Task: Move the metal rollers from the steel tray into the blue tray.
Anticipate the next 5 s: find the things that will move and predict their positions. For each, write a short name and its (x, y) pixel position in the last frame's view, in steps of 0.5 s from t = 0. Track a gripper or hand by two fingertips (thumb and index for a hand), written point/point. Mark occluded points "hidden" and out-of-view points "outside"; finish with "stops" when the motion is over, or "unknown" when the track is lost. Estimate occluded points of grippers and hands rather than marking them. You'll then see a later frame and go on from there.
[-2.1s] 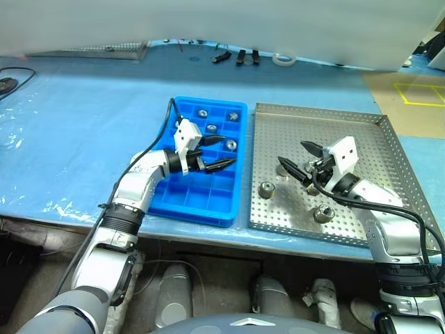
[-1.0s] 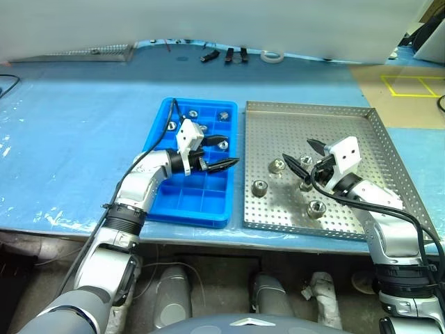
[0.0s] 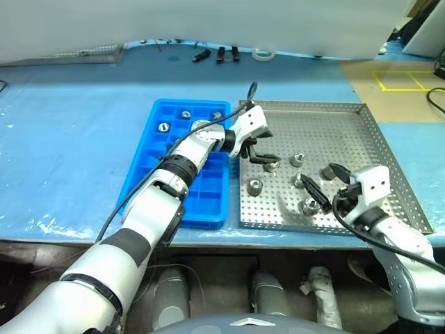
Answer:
metal roller: (254, 187) (248, 186) (247, 185) (238, 184) (236, 184) (238, 181) (229, 168) (196, 150) (171, 148) (173, 149) (173, 153)
metal roller: (310, 207) (304, 202) (302, 200) (293, 197) (289, 196) (292, 197) (304, 203) (317, 213) (322, 219) hidden (323, 218)
metal roller: (300, 180) (294, 177) (292, 176) (281, 173) (278, 173) (281, 174) (286, 175) hidden hidden hidden hidden
metal roller: (298, 159) (291, 157) (288, 156) (277, 154) (274, 154) (277, 154) (282, 155) hidden hidden hidden hidden
metal roller: (330, 172) (323, 168) (320, 167) (308, 163) (305, 162) (308, 163) (322, 169) (336, 175) hidden (358, 188) (358, 188)
left gripper: (273, 134)/(281, 159) (257, 169)/(247, 193) (258, 174)/(250, 198) (249, 178)/(243, 200) (246, 178)/(240, 197) (248, 176)/(243, 193) (239, 161)/(237, 177) (203, 144)/(206, 156) (178, 144)/(183, 151) (179, 139)/(187, 148) (196, 120)/(214, 136)
right gripper: (300, 175)/(329, 164) (315, 186)/(347, 180) (310, 192)/(341, 185) (295, 202)/(323, 188) (279, 204)/(305, 186) (277, 202)/(303, 184) (264, 188)/(286, 167) (237, 165)/(252, 140) (216, 157)/(229, 131) (217, 158)/(231, 133) (239, 153)/(256, 130)

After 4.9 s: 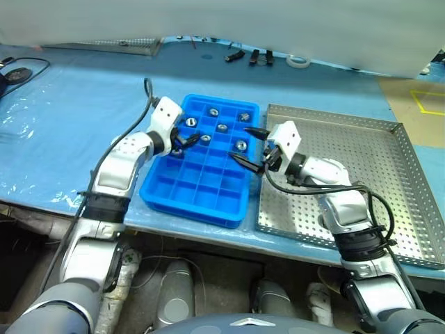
metal roller: (177, 152) (154, 159) (143, 164) (138, 166) (134, 168) hidden hidden (177, 153) (192, 149) (191, 149) (188, 149)
metal roller: hidden (274, 166) (264, 164) (260, 163) (257, 162) (244, 151) (218, 148) (157, 154) (155, 180) (165, 177) (172, 184)
metal roller: (326, 221) (311, 209) (302, 203) (298, 200) (295, 198) (300, 201) (311, 208) (324, 220) hidden hidden hidden
metal roller: hidden (302, 183) (292, 178) (288, 176) (284, 174) (290, 176) hidden hidden hidden hidden hidden
metal roller: hidden (301, 161) (290, 158) (284, 156) (280, 154) (286, 157) hidden hidden hidden hidden hidden
metal roller: (358, 188) hidden (321, 168) (315, 166) (310, 164) hidden hidden hidden (378, 203) (377, 202) (371, 197)
left gripper: (181, 120)/(200, 135) (258, 120)/(271, 140) (266, 137)/(275, 156) (262, 147)/(268, 164) (259, 155)/(262, 170) (247, 146)/(252, 159) (222, 143)/(227, 157) (157, 148)/(168, 158) (156, 174)/(167, 184) (167, 170)/(177, 180) (165, 159)/(181, 176)
right gripper: (229, 153)/(243, 129) (280, 152)/(308, 135) (289, 160)/(321, 145) (294, 164)/(327, 151) (297, 166)/(330, 155) (276, 162)/(304, 146) (245, 159)/(264, 137) (212, 163)/(220, 134) (206, 173)/(212, 143) (209, 172)/(216, 143) (212, 170)/(219, 142)

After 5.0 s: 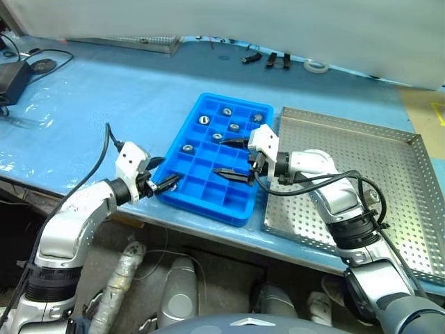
metal roller: (188, 149) hidden hidden (139, 165) (129, 170) (120, 176) (112, 181) (108, 184) hidden hidden (177, 152)
metal roller: (172, 184) (160, 188) hidden (127, 208) (120, 215) (113, 222) (106, 229) (103, 232) hidden (163, 191) (161, 192)
metal roller: hidden (329, 219) (304, 203) (296, 199) (290, 196) (284, 194) (279, 192) (263, 181) (228, 155) (196, 154) (188, 166)
metal roller: hidden (321, 193) (296, 179) (288, 176) hidden hidden hidden hidden (296, 180) (319, 191) (322, 194)
metal roller: hidden hidden (292, 159) (284, 157) hidden hidden (254, 150) (264, 152) (288, 159) hidden hidden
metal roller: (371, 197) hidden hidden (314, 166) (304, 162) (295, 159) (287, 156) (284, 155) hidden hidden hidden
left gripper: (165, 159)/(181, 176) (207, 138)/(215, 157) (264, 151)/(270, 173) (287, 176)/(288, 201) (293, 184)/(295, 207) (288, 184)/(290, 204) (283, 184)/(286, 202) (268, 173)/(272, 190) (231, 148)/(237, 162) (198, 147)/(207, 158) (189, 159)/(197, 170)
right gripper: (212, 170)/(219, 142) (236, 161)/(250, 134) (278, 170)/(306, 152) (304, 184)/(337, 173) (309, 191)/(343, 182) (308, 191)/(343, 181) (308, 191)/(343, 181) (292, 182)/(324, 169) (257, 158)/(280, 136) (226, 154)/(240, 128) (221, 157)/(234, 129)

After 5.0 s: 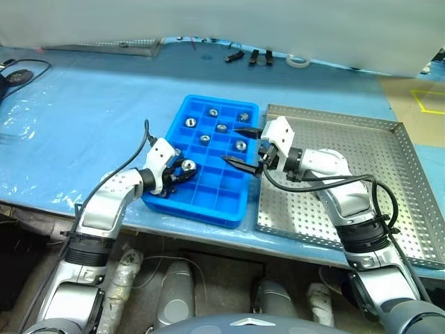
metal roller: (177, 152) hidden hidden hidden hidden hidden hidden hidden (186, 150) stops
metal roller: (161, 192) (159, 192) (156, 194) hidden hidden hidden hidden (152, 196) hidden hidden (172, 186)
metal roller: (188, 166) (189, 174) (184, 174) (172, 175) (172, 175) (172, 176) (174, 176) (186, 173) (198, 170) stops
metal roller: (322, 194) hidden hidden (307, 183) (308, 184) (305, 184) (279, 163) (238, 143) (220, 153) (222, 157) (222, 160)
metal roller: hidden hidden hidden hidden (335, 175) (335, 175) hidden hidden (370, 197) (370, 196) (367, 195)
left gripper: (189, 159)/(197, 170) (199, 147)/(212, 164) (240, 140)/(247, 162) (252, 152)/(257, 175) (251, 149)/(259, 177) (249, 148)/(257, 175) (230, 144)/(241, 170) (192, 147)/(208, 170) (175, 155)/(194, 175) (182, 152)/(200, 172) (190, 147)/(207, 166)
right gripper: (221, 157)/(234, 129) (233, 160)/(246, 135) (267, 167)/(287, 149) (286, 182)/(309, 172) (290, 185)/(314, 176) (292, 182)/(308, 176) (267, 164)/(280, 156) (228, 149)/(235, 135) (212, 159)/(217, 143) (215, 158)/(225, 139) (223, 154)/(238, 132)

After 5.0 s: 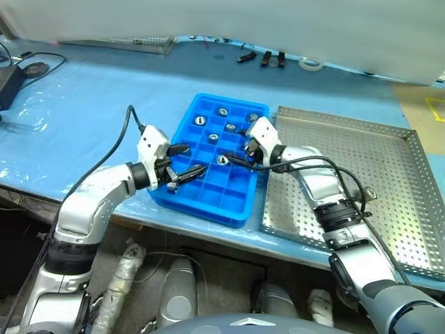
metal roller: (172, 186) (153, 191) hidden hidden hidden hidden (167, 184) (174, 182) (172, 182) (168, 183) (164, 184)
metal roller: (197, 170) (177, 175) (171, 177) (171, 177) (176, 175) (180, 174) (191, 171) (198, 170) (196, 169) (192, 170) (188, 170)
metal roller: hidden (305, 164) (299, 161) (300, 161) (273, 158) (247, 155) (220, 157) (217, 162) (213, 183) (209, 188) (205, 193)
metal roller: (367, 195) hidden hidden hidden hidden hidden (358, 189) (369, 196) (367, 196) hidden hidden
left gripper: (190, 147)/(207, 166) (231, 141)/(243, 163) (236, 143)/(248, 167) (234, 145)/(245, 169) (216, 151)/(229, 175) (198, 157)/(212, 180) (175, 171)/(192, 194) (174, 169)/(192, 192) (178, 167)/(195, 190) (194, 159)/(208, 183) (210, 151)/(221, 175)
right gripper: (223, 154)/(238, 132) (274, 134)/(302, 122) (284, 153)/(303, 146) (286, 155)/(302, 149) (260, 156)/(272, 147) (234, 157)/(241, 146) (208, 161)/(212, 148) (203, 168)/(206, 155) (204, 186)/(207, 173) (221, 170)/(228, 157) (237, 155)/(250, 140)

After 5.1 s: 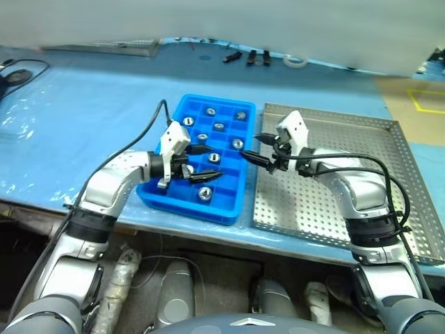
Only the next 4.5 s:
metal roller: (163, 184) hidden hidden hidden hidden hidden hidden (147, 192) stops
metal roller: (188, 170) (169, 176) (169, 176) (171, 176) (170, 176) (169, 176) (169, 176) (171, 176) stops
metal roller: (214, 158) hidden hidden hidden hidden hidden hidden (198, 160) stops
metal roller: (204, 193) (188, 197) stops
metal roller: hidden hidden hidden hidden (321, 136) (256, 144) (246, 146) (249, 147) stops
left gripper: (213, 149)/(223, 173) (250, 148)/(256, 175) (248, 151)/(253, 178) (242, 152)/(249, 178) (242, 152)/(249, 179) (241, 150)/(248, 176) (228, 135)/(238, 158) (205, 119)/(219, 139) (204, 124)/(218, 144) (207, 127)/(220, 147)
right gripper: (241, 152)/(254, 136) (301, 157)/(326, 150) (321, 160)/(339, 150) (313, 156)/(333, 148) (310, 152)/(331, 145) (296, 149)/(318, 142) (259, 129)/(281, 123) (240, 133)/(260, 126) (239, 137)/(261, 131) (249, 136)/(274, 132)
human hand: outside outside (342, 162)/(324, 154) (343, 163)/(333, 157) (350, 144)/(344, 138) (412, 162)/(400, 156) outside outside outside outside

